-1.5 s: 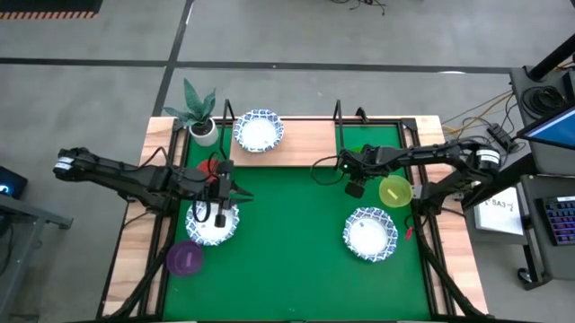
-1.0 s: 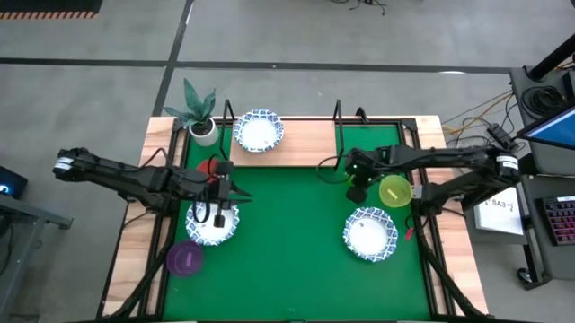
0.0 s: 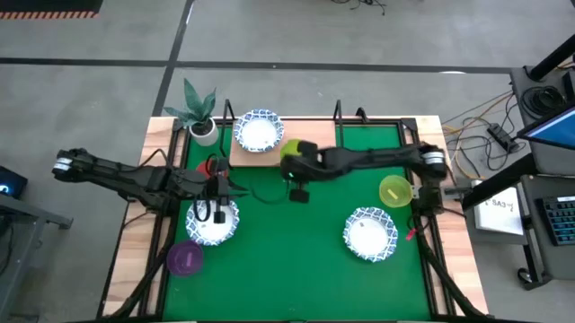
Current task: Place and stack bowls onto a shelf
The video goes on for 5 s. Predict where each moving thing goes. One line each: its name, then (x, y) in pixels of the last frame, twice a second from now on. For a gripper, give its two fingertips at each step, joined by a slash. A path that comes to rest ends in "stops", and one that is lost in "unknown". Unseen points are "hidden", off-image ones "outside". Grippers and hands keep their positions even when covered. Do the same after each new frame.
green bowl: (295, 155) hidden hidden hidden (306, 135) stops
yellow bowl: (395, 191) (395, 191) (395, 191) (395, 191) (395, 191) (395, 191) (395, 191) (392, 188) (375, 187) (318, 206) (301, 157)
robot's left gripper: (248, 191)/(248, 193) (239, 186)/(239, 188) stops
robot's right gripper: (293, 171)/(293, 171) (304, 151)/(304, 151) (302, 146)/(302, 145) (305, 148)/(308, 140) (312, 181)/(314, 173) (353, 199)/(359, 194) (374, 192)/(382, 189) (373, 191)/(374, 190) (360, 190)/(360, 190) (320, 216)/(320, 216) (297, 172)/(297, 172)

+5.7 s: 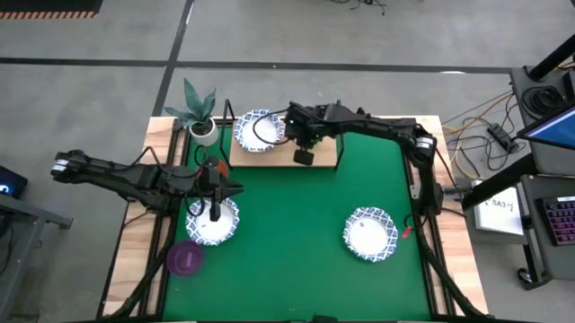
blue and white patterned paper bowl: (212, 220) (212, 220) (212, 220) (212, 220) (212, 220) (212, 220) (212, 220) (212, 220) (215, 213) (229, 190) (246, 163)
robot's left gripper: (244, 187)/(244, 189) (244, 187)/(244, 189) (244, 187)/(244, 189) (243, 187)/(244, 189) (244, 193)/(244, 195) (235, 216)/(236, 218) (227, 224)/(234, 232) (229, 223)/(237, 232) (232, 227)/(235, 231) (234, 229)/(234, 230) (260, 207)/(260, 207)
robot's right gripper: (300, 141)/(300, 141) (302, 142)/(302, 142) (303, 142)/(304, 138) (302, 151)/(303, 149) (303, 188)/(303, 187) (311, 198)/(311, 196) stops

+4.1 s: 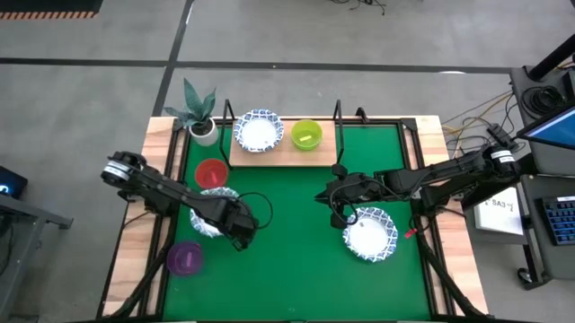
blue and white patterned paper bowl: (216, 212) (232, 185) (249, 157) (261, 132) (258, 124) stops
robot's left gripper: (233, 228)/(234, 230) (239, 229)/(239, 229) (261, 195)/(261, 195) (259, 153)/(259, 153) (255, 142)/(255, 143) (257, 141)/(258, 142) (258, 138)/(259, 143) (257, 148)/(260, 158) (249, 187)/(250, 197) (223, 184)/(227, 191) (216, 180)/(222, 186)

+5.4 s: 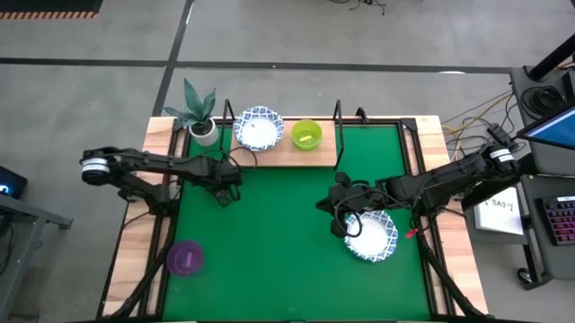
red bowl: hidden hidden (280, 177) (298, 131) (299, 125) (304, 132) stops
robot's left gripper: (216, 182)/(221, 188) (218, 196)/(218, 196) (260, 203)/(260, 203) (297, 149)/(297, 149) (300, 140)/(300, 140) (302, 135)/(302, 139) (284, 153)/(285, 159) (263, 196)/(262, 203) (257, 197)/(255, 204) (254, 201)/(253, 208) (253, 202)/(252, 209)
robot's right gripper: (315, 207)/(316, 205) (315, 207)/(316, 206) (317, 208)/(317, 206) (319, 211)/(319, 210) (319, 212)/(319, 210) (318, 211)/(318, 210) (317, 211)/(317, 210) (312, 209)/(312, 208) (322, 227)/(323, 226) (339, 239)/(347, 233) (341, 241)/(350, 236)

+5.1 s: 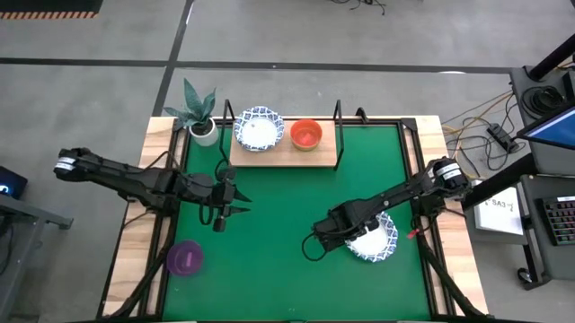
purple bowl: (184, 258) (184, 258) (184, 258) (184, 258) (184, 258) (184, 258) (184, 258) (184, 258) (184, 258) hidden (208, 249)
blue and white patterned paper bowl: (370, 234) (327, 196) (284, 159) (265, 133) (262, 116) (262, 121) (261, 125) stops
robot's left gripper: (252, 203)/(251, 209) (234, 206)/(232, 213) (226, 200)/(225, 205) (226, 200)/(225, 205) (226, 201)/(225, 206) (227, 201)/(225, 206) (232, 205)/(231, 210) (231, 227)/(232, 230) (205, 253)/(209, 257) (197, 260)/(206, 267) (207, 269)/(207, 269)
robot's right gripper: (342, 240)/(350, 236) (334, 249)/(334, 249) (274, 202)/(274, 201) (259, 138)/(259, 138) (259, 134)/(260, 133) (260, 135)/(261, 133) (261, 146)/(264, 139) (276, 192)/(277, 185) (285, 194)/(287, 188) (289, 197)/(290, 190) (295, 211)/(295, 204)

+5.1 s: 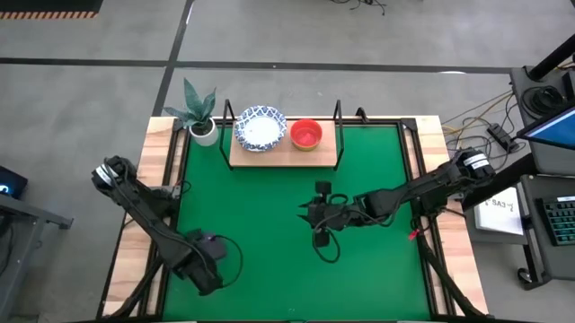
purple bowl: (208, 249) (260, 195) (298, 149) (304, 127) (305, 126) (305, 132) stops
robot's left gripper: (210, 265)/(210, 266) (263, 205)/(263, 205) (300, 161)/(300, 161) (303, 144)/(303, 144) (306, 138)/(306, 140) (298, 140)/(298, 146) (293, 183)/(293, 188) (251, 188)/(251, 192) (228, 184)/(228, 188) (226, 186)/(226, 189) (227, 178)/(228, 181)
robot's right gripper: (297, 213)/(297, 206) (318, 212)/(318, 207) (323, 214)/(323, 209) (322, 214)/(322, 210) (322, 214)/(322, 210) (323, 214)/(322, 210) (321, 211)/(320, 207) (332, 188)/(332, 185) (355, 187)/(355, 183) (364, 188)/(364, 184) (364, 171)/(365, 168)

